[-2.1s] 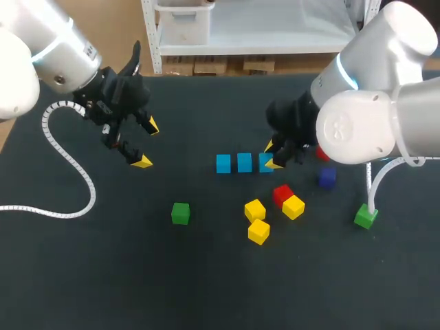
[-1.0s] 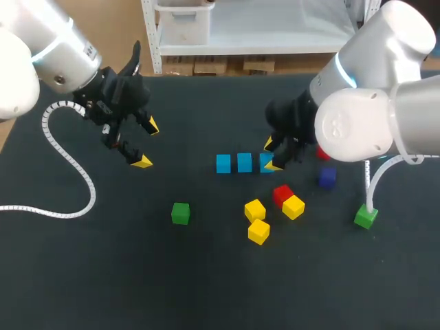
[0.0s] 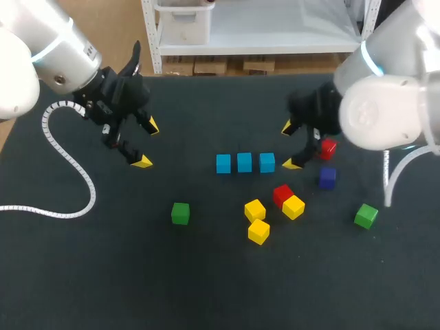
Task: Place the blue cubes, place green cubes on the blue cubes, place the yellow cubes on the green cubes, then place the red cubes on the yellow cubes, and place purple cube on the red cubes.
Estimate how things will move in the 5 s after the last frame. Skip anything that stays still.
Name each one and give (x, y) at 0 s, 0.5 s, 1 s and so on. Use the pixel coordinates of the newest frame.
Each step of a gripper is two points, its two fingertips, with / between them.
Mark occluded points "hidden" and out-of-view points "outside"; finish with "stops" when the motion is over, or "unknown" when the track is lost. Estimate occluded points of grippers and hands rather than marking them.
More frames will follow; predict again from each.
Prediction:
green cube: (366, 217) (366, 217) (366, 217) (366, 217) (366, 217) (366, 217) (367, 217) (362, 206) (349, 177) (304, 148) (277, 148)
robot's right gripper: (287, 166)/(286, 135) (328, 172)/(312, 138) (405, 182)/(368, 149) (398, 204)/(358, 177) (396, 219)/(355, 194) (389, 225)/(348, 202) (380, 221)/(356, 208) (373, 216)/(359, 209) (352, 178)/(342, 168) (304, 150)/(303, 139) (277, 150)/(277, 139)

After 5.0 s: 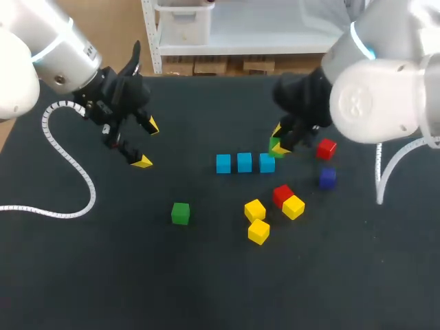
green cube: (277, 148) (269, 149) (262, 151) (258, 152) stops
robot's right gripper: (277, 150)/(277, 139) (261, 152)/(262, 141) (259, 153)/(260, 143) (257, 155)/(257, 144) stops

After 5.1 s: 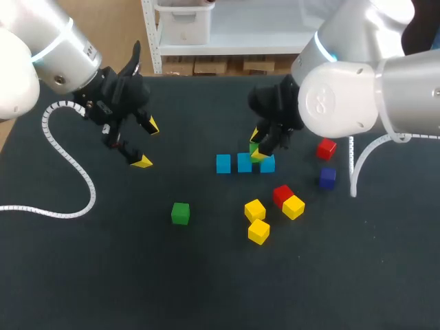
green cube: (181, 214) (181, 214) (181, 214) (181, 214) (181, 214) (181, 214) (181, 214) (181, 214) (181, 214) (181, 214) (184, 188)
robot's left gripper: (155, 133)/(148, 164) (155, 133)/(148, 164) (155, 133)/(148, 164) (155, 133)/(148, 164) (155, 133)/(148, 164) (160, 140)/(151, 171) (176, 167)/(175, 202) (176, 186)/(175, 224) (178, 189)/(173, 226) (181, 205)/(179, 217) (183, 178)/(182, 190)
robot's right gripper: (256, 156)/(255, 143) (259, 152)/(258, 123) (311, 137)/(304, 107) (349, 141)/(339, 110) (384, 146)/(374, 116) (390, 147)/(379, 117) stops

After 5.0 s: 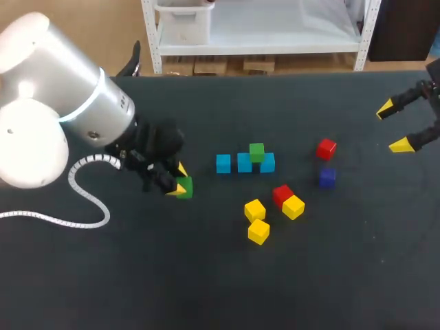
green cube: (184, 188) (200, 167) (216, 146) (223, 145) (228, 149) (233, 152) stops
robot's left gripper: (183, 178)/(182, 190) (192, 147)/(192, 158) (214, 134)/(214, 145) (229, 134)/(229, 145) (231, 142)/(232, 153) stops

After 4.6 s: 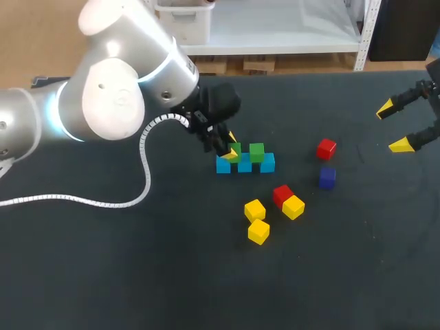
robot's left gripper: (232, 144)/(233, 154) (232, 144)/(233, 155) (233, 143)/(234, 156) (232, 135)/(234, 163) (206, 137)/(206, 169) (176, 138)/(174, 172) (170, 134)/(166, 168) stops
robot's right gripper: (390, 148)/(379, 117) (390, 148)/(379, 117) (390, 148)/(379, 117) (390, 148)/(379, 117) (390, 148)/(379, 117) (390, 148)/(379, 117) (390, 148)/(379, 117) (391, 148)/(379, 117) (364, 169)/(338, 137) (313, 192)/(285, 160) (269, 207)/(249, 181)

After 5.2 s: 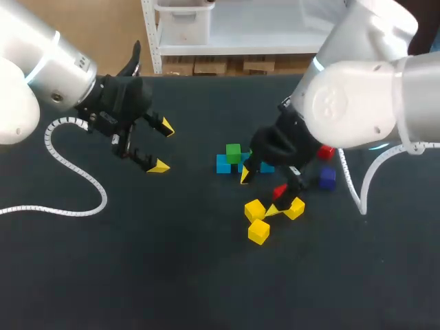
yellow cube: (255, 211) (255, 211) (255, 211) (254, 208) (253, 203) (252, 197) (252, 161) (251, 143) (251, 142) (248, 141) (245, 140)
robot's right gripper: (267, 213)/(245, 184) (272, 213)/(253, 186) (265, 212)/(249, 188) (260, 220)/(243, 195) (255, 216)/(247, 204) (252, 204)/(248, 192) (251, 164)/(250, 151) (247, 144)/(248, 131) (251, 149)/(252, 137) (244, 146)/(245, 134) (243, 145)/(243, 134)

